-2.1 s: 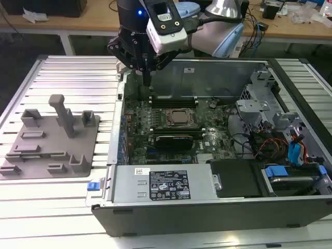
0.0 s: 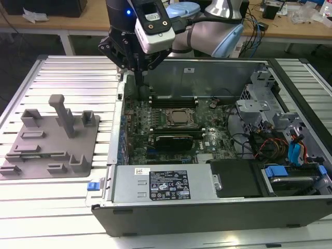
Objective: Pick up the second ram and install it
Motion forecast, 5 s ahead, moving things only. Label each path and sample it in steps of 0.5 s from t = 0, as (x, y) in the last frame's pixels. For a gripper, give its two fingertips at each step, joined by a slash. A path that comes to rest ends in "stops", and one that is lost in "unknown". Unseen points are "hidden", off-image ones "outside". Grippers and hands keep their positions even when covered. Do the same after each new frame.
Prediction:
gripper: (137, 93)/(137, 93) (135, 93)/(135, 93) (130, 93)/(130, 93) (127, 93)/(127, 93) (124, 93)/(124, 93) (122, 93)/(122, 93) (118, 93)/(118, 93) (112, 93)/(112, 93) (107, 93)/(107, 93) (100, 93)/(100, 93) (93, 93)/(93, 93)

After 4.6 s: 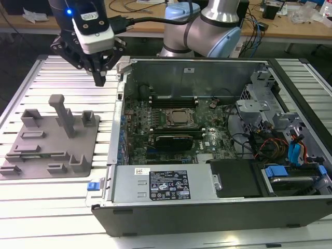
gripper: (98, 93)/(98, 93) (91, 93)/(91, 93) (81, 94)/(81, 94) (70, 95)/(70, 95) (60, 97)/(60, 97) (52, 99)/(52, 99) (46, 101)/(46, 101) (42, 105)/(42, 105) (39, 109)/(39, 109) (35, 112)/(35, 112) (28, 117)/(28, 117)

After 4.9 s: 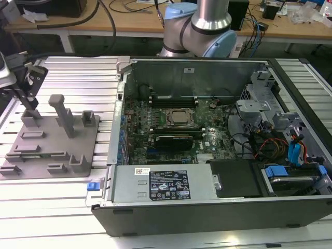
gripper: (29, 116)/(29, 116) (25, 119)/(25, 119) (22, 126)/(22, 126) (21, 130)/(21, 130) (22, 136)/(22, 136) stops

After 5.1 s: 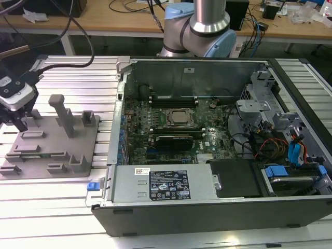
gripper: (19, 137)/(19, 137) (19, 137)/(19, 137) (18, 138)/(18, 138) (17, 138)/(17, 138) (17, 139)/(17, 139) (17, 139)/(17, 139) (17, 140)/(17, 140) (16, 141)/(16, 141) (17, 142)/(17, 142) (19, 145)/(19, 145) (21, 147)/(21, 147)

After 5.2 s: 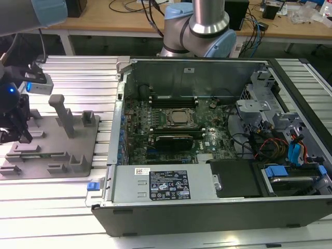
gripper: (22, 148)/(22, 148) (24, 151)/(24, 151) (26, 153)/(26, 153) (27, 155)/(27, 155) (27, 157)/(27, 157) (24, 157)/(24, 157) (24, 158)/(24, 158) (25, 156)/(23, 160) (25, 157)/(23, 162) stops

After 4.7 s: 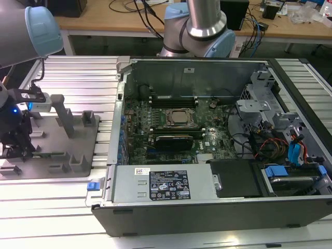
green RAM stick: (36, 156) (36, 155) (36, 155) (36, 155) (35, 153) (33, 151) (31, 148) (29, 146) (27, 144) (26, 141) (24, 139)
gripper: (25, 159)/(24, 164) (25, 160)/(24, 164) (25, 160)/(24, 164) (24, 162)/(24, 162) (24, 162)/(24, 162) (23, 160)/(23, 160) (19, 155)/(19, 155) (17, 153)/(17, 153) (16, 151)/(16, 151) (13, 148)/(13, 148) (11, 145)/(11, 145)

